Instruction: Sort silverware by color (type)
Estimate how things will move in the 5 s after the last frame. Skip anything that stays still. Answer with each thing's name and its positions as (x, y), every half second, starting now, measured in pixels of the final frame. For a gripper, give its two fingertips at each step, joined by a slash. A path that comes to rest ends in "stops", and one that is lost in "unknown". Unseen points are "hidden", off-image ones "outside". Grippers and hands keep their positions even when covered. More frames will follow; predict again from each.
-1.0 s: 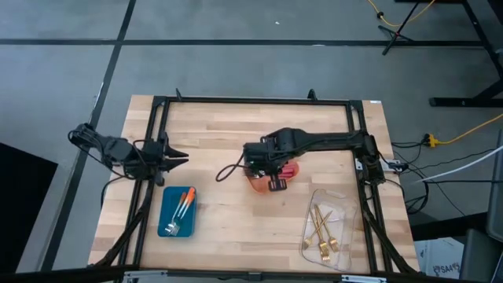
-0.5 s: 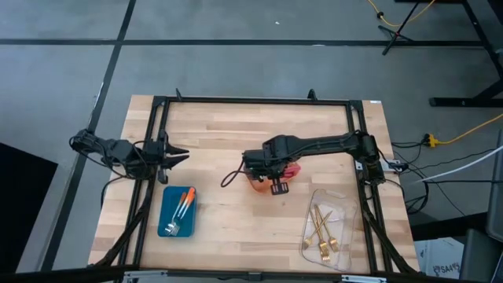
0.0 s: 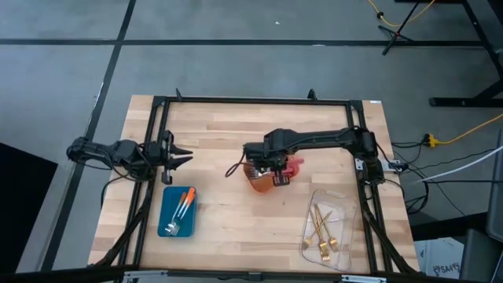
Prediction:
pink-handled fork: (279, 166) (275, 167) (269, 170) stops
robot's right gripper: (277, 166)/(277, 166) (273, 171)/(273, 171) (265, 173)/(265, 173) (265, 172)/(265, 171) (265, 173)/(265, 169) (258, 166)/(258, 163) (267, 153)/(267, 150) (294, 145)/(293, 142) (301, 146)/(301, 144) (310, 153)/(310, 150) (325, 154)/(325, 151)

